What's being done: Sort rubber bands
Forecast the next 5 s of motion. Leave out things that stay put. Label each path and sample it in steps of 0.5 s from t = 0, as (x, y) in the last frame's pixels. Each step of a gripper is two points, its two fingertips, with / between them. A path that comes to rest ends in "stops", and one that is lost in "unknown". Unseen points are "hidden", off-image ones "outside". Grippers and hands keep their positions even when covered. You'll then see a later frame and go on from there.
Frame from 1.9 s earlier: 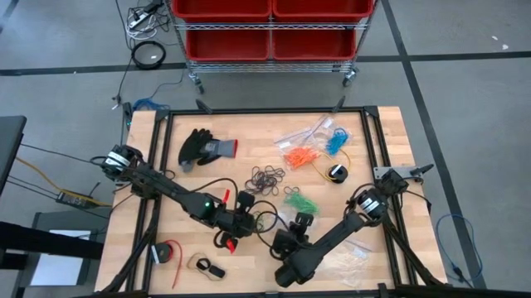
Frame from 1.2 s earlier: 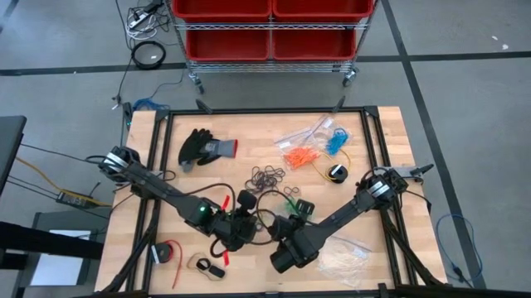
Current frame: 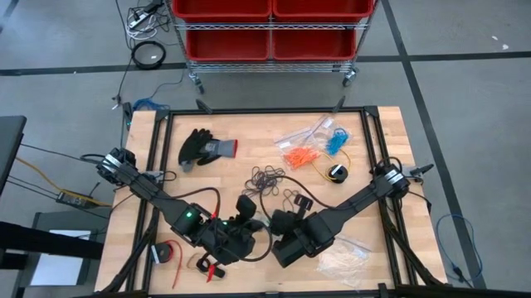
robot's left gripper: (263, 225)/(263, 225) (264, 232)/(264, 232) (266, 231)/(266, 231) (270, 220)/(268, 224) (262, 200)/(259, 210) (245, 194)/(244, 203) (250, 214)/(248, 223) (248, 220)/(245, 229) (250, 215)/(248, 224) (250, 215)/(250, 215) (248, 217)/(248, 217)
robot's right gripper: (282, 218)/(282, 218) (280, 216)/(280, 216) (277, 218)/(277, 218) (278, 218)/(278, 218) (282, 218)/(282, 218) (285, 223)/(285, 223) (274, 224)/(274, 224) (272, 220)/(272, 220) (269, 220)/(269, 220) (269, 220)/(269, 220) (275, 218)/(276, 216)

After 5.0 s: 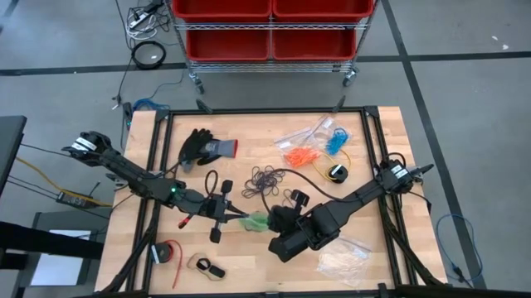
robot's right gripper: (275, 218)/(276, 216) (284, 232)/(284, 231) (294, 235)/(295, 233) (297, 232)/(300, 228) (289, 229)/(293, 223) (282, 226)/(285, 222) (288, 224)/(288, 224) (290, 230)/(291, 228) (284, 230)/(291, 221) (276, 231)/(279, 225) (278, 228)/(278, 228)

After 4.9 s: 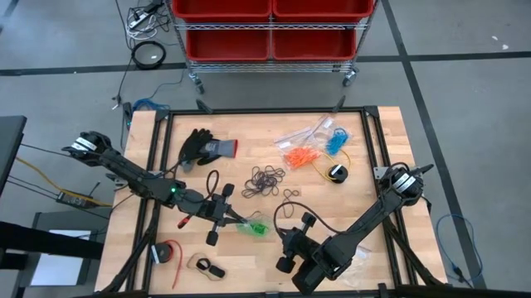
green rubber bands: (255, 228) (257, 229) (264, 235) (262, 236) (258, 237) (257, 239) stops
clear zip bag: (256, 227) (258, 229) (264, 235) (260, 235) (258, 235) stops
robot's left gripper: (247, 223)/(247, 223) (245, 222)/(245, 222) (247, 218)/(245, 225) (250, 218)/(247, 227) (260, 221)/(257, 229) (263, 218)/(262, 227) (259, 218)/(258, 227) (261, 215)/(260, 226) (262, 205)/(262, 223) (260, 218)/(259, 225) (258, 226)/(258, 226)
robot's right gripper: (277, 228)/(277, 228) (285, 229)/(285, 229) (283, 229)/(284, 229) (282, 231)/(282, 231) (265, 226)/(265, 226) (263, 226)/(263, 226) (265, 227)/(265, 227) (266, 225)/(266, 225) (264, 226)/(264, 226) stops

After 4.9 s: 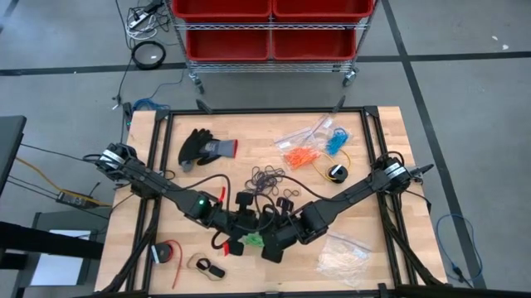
robot's left gripper: (258, 226)/(258, 226) (259, 227)/(259, 227) (259, 227)/(259, 227) (259, 227)/(259, 227) (258, 228)/(258, 228) (257, 227)/(257, 228) (248, 220)/(248, 221) (250, 222)/(250, 222) (254, 227)/(254, 227) stops

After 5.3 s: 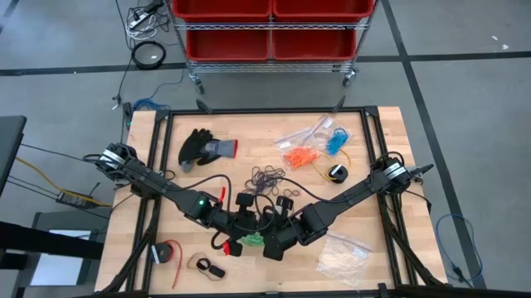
green rubber bands: (253, 239) (254, 238) (254, 238) (254, 237) (254, 236) (254, 236) (254, 235) (254, 235) (254, 234) (253, 234) (256, 229)
robot's left gripper: (257, 228)/(257, 228) (257, 224)/(255, 231) (249, 223)/(249, 224) (248, 221)/(247, 227) (242, 215)/(241, 219) (241, 217)/(241, 220) (237, 215)/(236, 220) (231, 213)/(230, 218) (234, 218)/(234, 219) stops

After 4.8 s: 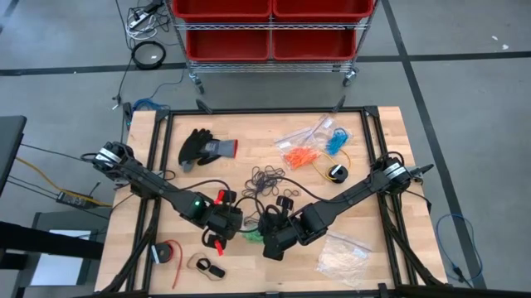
green rubber bands: (254, 234) (260, 221) (265, 208) (271, 195) (291, 159) (304, 145) (306, 143) (304, 147) hidden hidden (292, 146)
clear zip bag: (253, 230) (259, 219) (266, 207) (272, 195) (293, 159) (304, 142) (306, 140) (304, 145) (292, 147) (288, 148) (286, 149)
robot's left gripper: (236, 217)/(234, 224) (236, 222)/(236, 222) (245, 219)/(245, 219) (267, 179)/(267, 179) (289, 140)/(289, 140) (303, 123)/(303, 123) (305, 113)/(307, 118) (302, 127)/(303, 137) (294, 168)/(291, 180) (275, 219)/(268, 231) (267, 239)/(260, 250)
robot's right gripper: (265, 225)/(265, 225) (265, 219)/(265, 219) (289, 230)/(289, 230) (314, 231)/(314, 231) (325, 228)/(325, 228) (327, 219)/(327, 219) (325, 218)/(325, 218) (331, 237)/(331, 237) (332, 268)/(336, 265) (330, 269)/(337, 262) (329, 259)/(329, 258)

